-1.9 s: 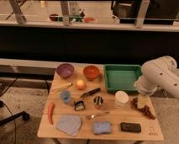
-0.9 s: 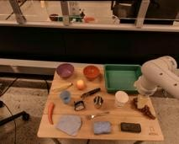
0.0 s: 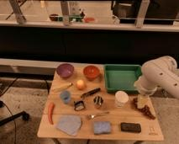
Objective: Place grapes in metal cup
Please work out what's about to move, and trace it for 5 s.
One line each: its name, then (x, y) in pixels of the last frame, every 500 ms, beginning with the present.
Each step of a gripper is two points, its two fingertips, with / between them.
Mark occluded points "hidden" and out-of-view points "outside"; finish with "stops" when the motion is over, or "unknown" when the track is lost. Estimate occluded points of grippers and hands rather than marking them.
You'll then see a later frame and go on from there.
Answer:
robot's right gripper: (140, 106)/(135, 85) (141, 101)/(138, 81) (142, 105)/(141, 86) (142, 109)/(141, 89) (142, 110)/(141, 90) (142, 110)/(141, 90) (142, 110)/(141, 90) (145, 111)/(145, 92) (148, 114)/(146, 94) (150, 115)/(147, 96) (148, 113)/(147, 95)

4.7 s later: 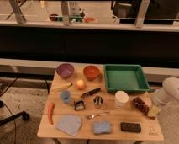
bunch of red grapes: (143, 108) (143, 108) (143, 108) (143, 108) (143, 108) (143, 107) (143, 105) (144, 103) (146, 100) (148, 96) (148, 91)
robot's right gripper: (150, 114)/(147, 96) (148, 112)/(146, 95) (146, 113)/(145, 95) (146, 114)/(145, 97) (145, 115)/(144, 98) (144, 110)/(144, 101) (146, 106)/(146, 101) (147, 102)/(147, 97) (149, 98)/(149, 93) (151, 93)/(151, 88) (152, 89)/(152, 83)

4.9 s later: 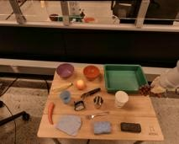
bunch of red grapes: (149, 91) (143, 88) (139, 87) (134, 86) (122, 87) (111, 87) (102, 91) (96, 93) (94, 93) (91, 94) (88, 95)
robot's right gripper: (152, 89)/(152, 84) (147, 87)/(147, 81) (142, 85)/(141, 79) (142, 85)/(141, 79) (134, 83)/(133, 77) (117, 85)/(115, 79) (108, 90)/(106, 83) (102, 91)/(99, 84) (102, 91)/(99, 84) (97, 92)/(94, 85) (94, 94)/(92, 87)

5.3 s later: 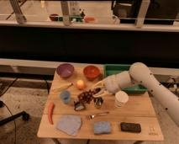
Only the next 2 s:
bunch of red grapes: (88, 96) (91, 96) (93, 97) (94, 98) (95, 98)
robot's right gripper: (93, 94)/(91, 88) (95, 94)/(93, 88) (98, 95)/(96, 89) (99, 96)/(97, 91) (99, 96)/(97, 91)

